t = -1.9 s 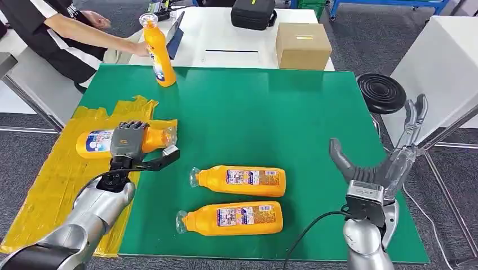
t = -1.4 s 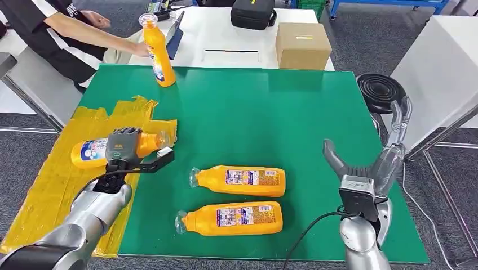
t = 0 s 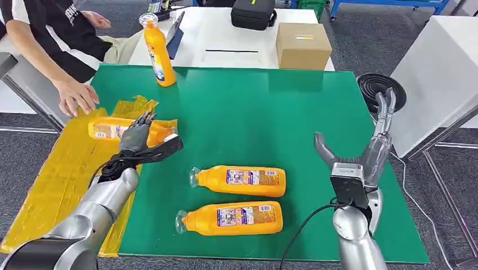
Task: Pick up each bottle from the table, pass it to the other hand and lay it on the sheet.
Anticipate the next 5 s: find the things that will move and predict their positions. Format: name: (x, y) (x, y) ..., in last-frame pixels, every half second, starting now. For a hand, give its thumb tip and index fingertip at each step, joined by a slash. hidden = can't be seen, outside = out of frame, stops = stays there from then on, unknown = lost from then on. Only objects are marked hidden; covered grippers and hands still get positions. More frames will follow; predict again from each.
orange detergent bottle: (131, 131) (146, 99) (153, 88) (157, 84) (159, 81) stops
left robot hand: (164, 147)/(154, 113) (147, 118)/(125, 66) (153, 119)/(132, 65) (165, 128)/(147, 75) (174, 134)/(157, 85) (178, 137)/(160, 93) (178, 138)/(160, 95) (178, 140)/(159, 98) (180, 140)/(158, 100) stops
right robot hand: (317, 134)/(379, 93) (314, 138)/(372, 98) (308, 149)/(345, 110) (300, 162)/(312, 124) (293, 164)/(290, 123) (284, 155)/(279, 108) (268, 164)/(260, 125) (259, 170)/(250, 132) (253, 178)/(246, 137) (250, 187)/(244, 144) (252, 193)/(249, 151)
human hand on the left: (99, 101)/(94, 110) (101, 65)/(102, 73) (118, 54)/(120, 62) (138, 49)/(140, 58) (150, 46)/(152, 55) stops

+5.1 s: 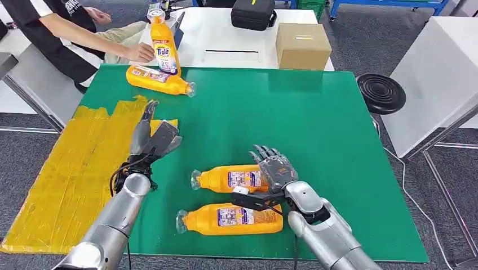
orange detergent bottle: (240, 179) (240, 173) (242, 171) (243, 169) (244, 165) (244, 147) (252, 125) (234, 122) (223, 118) (202, 113) (189, 115)
left robot hand: (181, 138)/(158, 102) (183, 139)/(160, 103) (187, 141)/(164, 104) (188, 141)/(165, 105) (188, 142)/(166, 106) (196, 148)/(176, 110) (220, 149)/(208, 107) (223, 142)/(215, 104) (224, 137)/(226, 95) (217, 123)/(207, 84) (208, 119)/(191, 80)
right robot hand: (252, 194)/(250, 152) (255, 194)/(257, 156) (258, 190)/(261, 156) (260, 187)/(265, 156) (260, 185)/(267, 155) (263, 172)/(271, 140) (267, 158)/(285, 124) (253, 155)/(271, 118) (243, 151)/(260, 113) (223, 150)/(238, 111) (210, 151)/(223, 115)

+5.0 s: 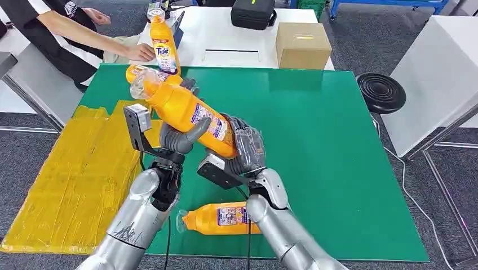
orange detergent bottle: (189, 115) (188, 115) (187, 115) (188, 115) (163, 102) (147, 106) (134, 113) (120, 133) (112, 150) (112, 154) (114, 154)
left robot hand: (208, 119)/(191, 80) (202, 112)/(191, 79) (199, 110)/(187, 84) (200, 110)/(188, 84) (177, 97)/(163, 70) (165, 109)/(157, 79) (157, 126)/(157, 94) (146, 145)/(146, 116) (139, 158)/(136, 132) (142, 157)/(137, 128) (145, 156)/(139, 130)
right robot hand: (210, 151)/(223, 115) (209, 152)/(221, 116) (207, 152)/(219, 116) (208, 152)/(220, 116) (226, 158)/(247, 111) (250, 156)/(280, 106) (275, 152)/(314, 102) (285, 150)/(327, 102) (284, 150)/(323, 101) (280, 149)/(317, 101) (279, 149)/(314, 102)

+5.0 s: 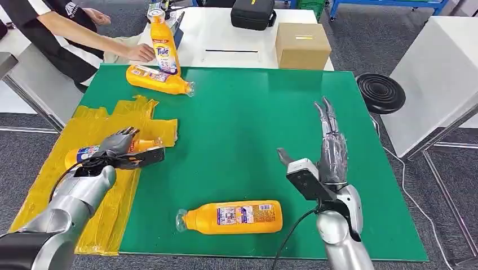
orange detergent bottle: (114, 154) (135, 163) (133, 161) (132, 159) (131, 159) (131, 159) (132, 153) (134, 123) (140, 99) (141, 88) (140, 87)
orange detergent bottle: (232, 219) (232, 219) (232, 219) (232, 219) (232, 219) (232, 219) (232, 218) (231, 217) (231, 213) (230, 210) (229, 210)
left robot hand: (145, 156)/(139, 130) (164, 156)/(161, 107) (161, 150)/(151, 94) (161, 145)/(146, 87) (164, 142)/(147, 94) (158, 140)/(139, 97) (157, 142)/(137, 101) (159, 142)/(141, 104) (163, 143)/(145, 106) stops
right robot hand: (279, 149)/(314, 102) (281, 151)/(314, 106) (266, 166)/(287, 118) (248, 184)/(254, 135) (231, 206)/(220, 159) (241, 226)/(229, 179) (258, 246)/(251, 199) (261, 240)/(256, 193) (263, 231)/(261, 185) (258, 226)/(255, 182) (251, 226)/(245, 184)
human hand on the left: (152, 48)/(155, 57) (153, 48)/(156, 57) (153, 48)/(156, 57) (141, 48)/(142, 56) (112, 61)/(108, 70) (109, 119)/(98, 130) (118, 121)/(110, 132) (126, 111)/(116, 121) (134, 88)/(127, 106) (128, 48)/(128, 61) (133, 35)/(135, 43)
human hand on the right: (105, 15)/(111, 22) (105, 13)/(112, 20) (105, 14)/(112, 21) (105, 15)/(112, 22) (105, 17)/(111, 24) (106, 19)/(112, 27) (109, 26)/(114, 33) (110, 31)/(113, 39) (107, 26)/(112, 34) (102, 19)/(109, 27) (101, 18)/(108, 25)

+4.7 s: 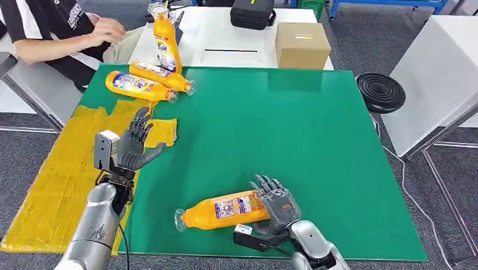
orange detergent bottle: (229, 210) (228, 210) (228, 206) (229, 203) (230, 201) (231, 201) (258, 148) (258, 131) (246, 131) (217, 132) (205, 136)
left robot hand: (164, 143)/(147, 108) (164, 142)/(146, 107) (164, 139)/(146, 105) (163, 140)/(145, 106) (162, 141)/(144, 108) (161, 142)/(143, 110) (192, 150)/(176, 113) (226, 148)/(221, 107) (223, 144)/(217, 106) (220, 137)/(218, 94) (211, 138)/(207, 95)
right robot hand: (254, 225)/(251, 182) (250, 227)/(240, 186) (249, 222)/(240, 186) (249, 220)/(242, 185) (248, 219)/(243, 184) (248, 219)/(243, 184) (266, 179)/(284, 145) (262, 160)/(285, 129) (253, 161)/(274, 127) (229, 165)/(246, 128) (217, 167)/(231, 129)
human hand on the left: (122, 30)/(125, 36) (140, 39)/(141, 48) (147, 44)/(149, 55) (148, 47)/(151, 57) (150, 45)/(152, 54) (151, 41)/(153, 50) stops
human hand on the right: (100, 18)/(107, 25) (102, 18)/(109, 25) (105, 19)/(111, 26) (105, 18)/(112, 26) (106, 18)/(113, 25) (111, 15)/(117, 22) (109, 12)/(116, 18) stops

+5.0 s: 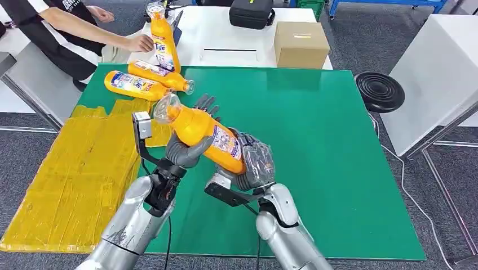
orange detergent bottle: (205, 136) (199, 137) (197, 137) (198, 137) (203, 137) (195, 133) (167, 123) (159, 126) (158, 133) (152, 140) (144, 143)
left robot hand: (211, 138)/(207, 95) (207, 137)/(202, 98) (206, 138)/(201, 108) (208, 139)/(203, 109) (210, 137)/(204, 107) (202, 133)/(194, 104) (182, 139)/(181, 103) (178, 144)/(179, 110) (179, 150)/(180, 119) (173, 155)/(173, 125) (167, 158)/(165, 127)
right robot hand: (217, 167)/(231, 129) (213, 166)/(225, 129) (211, 166)/(223, 129) (211, 167)/(223, 129) (215, 177)/(239, 131) (239, 183)/(277, 139) (272, 185)/(322, 145) (278, 184)/(328, 142) (277, 181)/(324, 137) (274, 180)/(319, 136) (272, 181)/(315, 136)

